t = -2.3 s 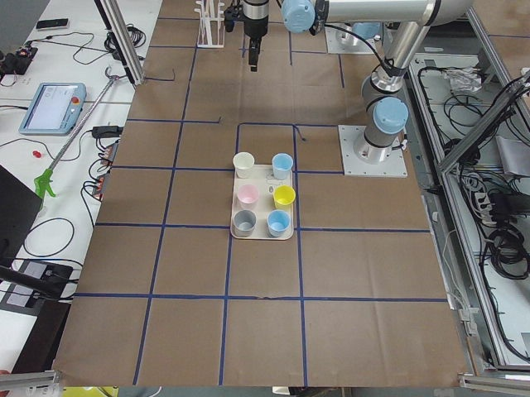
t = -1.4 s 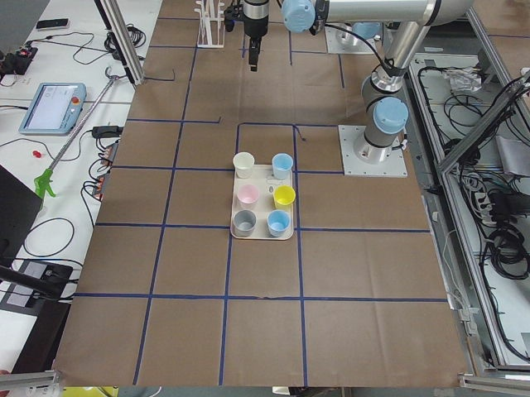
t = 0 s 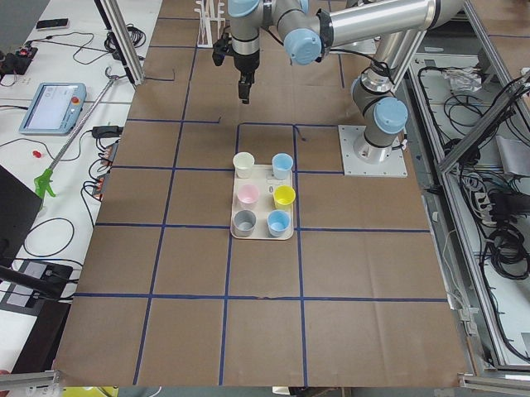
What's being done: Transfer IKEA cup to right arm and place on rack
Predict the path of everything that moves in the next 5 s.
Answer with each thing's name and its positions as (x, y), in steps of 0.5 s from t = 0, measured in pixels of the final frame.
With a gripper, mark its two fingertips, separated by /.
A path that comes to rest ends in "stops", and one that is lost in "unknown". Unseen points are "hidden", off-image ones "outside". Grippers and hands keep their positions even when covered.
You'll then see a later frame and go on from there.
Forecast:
cream plastic cup: (243, 165) (243, 165) (243, 165) (243, 165) (243, 165) (243, 165) (243, 166) (237, 153) (229, 136) (220, 120) (207, 107)
robot's left gripper: (246, 105)/(251, 86) (240, 132)/(244, 112) (239, 149)/(242, 129) (244, 160)/(245, 141) (247, 165)/(249, 147) (246, 166)/(247, 148) (246, 161)/(246, 157) (241, 156)/(241, 155) (235, 132)/(235, 132) (226, 113)/(226, 112) (207, 101)/(207, 101)
robot's right gripper: outside outside outside outside outside outside outside outside outside outside (251, 5)/outside

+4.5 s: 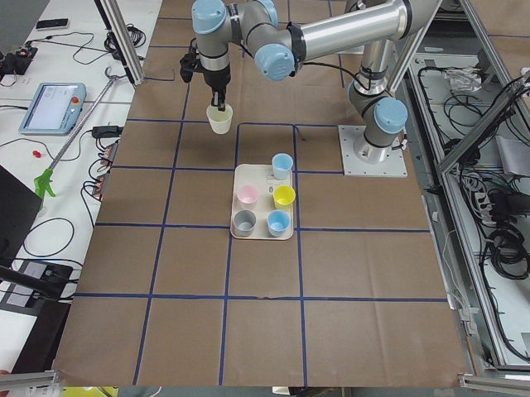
cream plastic cup: (219, 118) (206, 106) (200, 91) (211, 70) (222, 50) (226, 43) stops
robot's left gripper: (225, 112)/(225, 111) (206, 100)/(206, 100) (202, 82)/(202, 81) (216, 50)/(216, 50) (232, 41)/(232, 41) (234, 38)/(234, 38) stops
robot's right gripper: outside (250, 6)/outside (243, 10)/(246, 13) (240, 6)/(247, 18) (239, 5)/(249, 23) (238, 11)/(249, 29) (232, 17)/(243, 33) (228, 25)/(240, 41) (224, 29)/(237, 45) (223, 31)/(235, 47) (221, 34)/(234, 49)

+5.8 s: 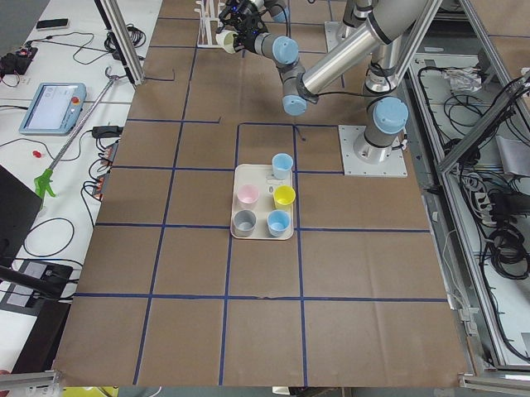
cream plastic cup: (227, 41) (227, 41) (227, 41) (228, 41) (225, 38) (221, 34) (215, 28) (207, 19) (198, 8) (190, 0) (191, 0)
robot's left gripper: (235, 36)/(235, 36) (235, 36)/(236, 36) (234, 35)/(235, 35) (226, 38)/(239, 28) (224, 46)/(239, 32) (227, 61)/(239, 44) (221, 59)/(231, 39) (224, 55)/(229, 34) (239, 59)/(241, 41) (251, 71)/(252, 55) (255, 77)/(257, 60)
robot's right gripper: (219, 35)/(231, 50) (219, 38)/(229, 50) (220, 39)/(229, 50) (220, 38)/(229, 50) (217, 35)/(226, 47) (212, 30)/(220, 41) (207, 24)/(214, 35) (199, 13)/(202, 19) outside outside outside

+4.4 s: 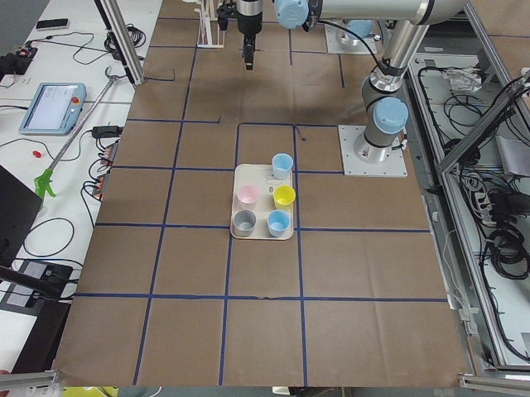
cream plastic cup: (190, 0) (190, 0) (193, 1) (196, 2) (196, 5) (197, 7) (198, 13) (198, 17) stops
light blue plastic cup: (282, 166) (282, 166) (282, 166) (282, 166) (282, 166) (282, 166) (282, 166) (282, 166) (282, 167) (281, 166) (272, 155)
robot's left gripper: (249, 69)/(250, 52) (255, 76)/(256, 59) (260, 94)/(262, 77) (270, 129)/(270, 111) (281, 144)/(281, 125) (283, 148)/(283, 130) (282, 159)/(282, 141) (285, 166)/(285, 148) (282, 168)/(282, 152) (280, 163)/(280, 160) (275, 154)/(275, 154)
robot's right gripper: outside outside outside (191, 1)/outside (192, 5)/outside (193, 8)/outside (193, 8)/outside outside outside outside outside/(201, 4)

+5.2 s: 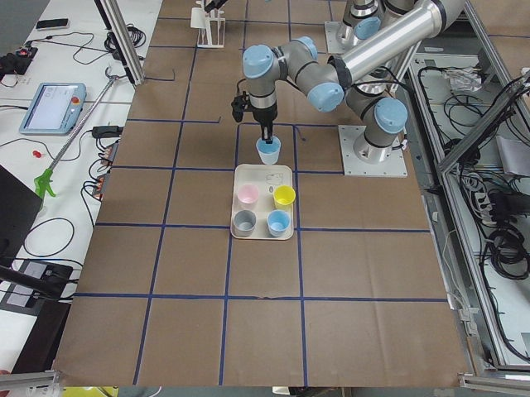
light blue plastic cup: (268, 150) (248, 134) (221, 120) (197, 105) (185, 89) (190, 73) (200, 57) (209, 44) stops
robot's left gripper: (270, 143)/(270, 143) (251, 122)/(251, 121) (221, 115)/(221, 115) (198, 100)/(198, 99) (188, 82)/(189, 82) (194, 56)/(195, 56) (212, 47)/(213, 47) (217, 41)/(217, 41) stops
robot's right gripper: outside/(206, 11) (207, 6)/(214, 22) (212, 12)/(221, 29) (209, 5)/(218, 24) (208, 3)/(218, 23) (211, 7)/(221, 26) (211, 7)/(221, 26) (211, 4)/(220, 24) (213, 15)/(223, 33) (214, 25)/(225, 42) (213, 31)/(225, 47)

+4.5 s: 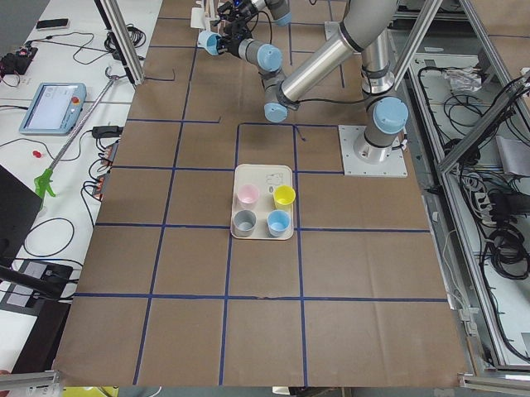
light blue plastic cup: (210, 42) (210, 42) (210, 42) (210, 42) (210, 42) (210, 42) (210, 42) (210, 41) (210, 41) (207, 36) (204, 29)
robot's left gripper: (218, 38)/(218, 38) (218, 37)/(218, 37) (218, 37)/(218, 36) (218, 37)/(218, 37) (218, 37)/(218, 37) (218, 37)/(218, 36) (218, 36)/(218, 36) (216, 36)/(219, 34) (211, 41)/(228, 29) (211, 51)/(227, 37) (208, 64)/(222, 47)
robot's right gripper: (214, 26)/(225, 43) (212, 30)/(224, 46) (206, 25)/(218, 42) (203, 28)/(215, 45) (201, 32)/(213, 49) (202, 35)/(213, 51) (202, 39)/(211, 51) (202, 39)/(211, 51) (202, 38)/(210, 50) (197, 30)/(206, 43) (191, 14)/(198, 25)

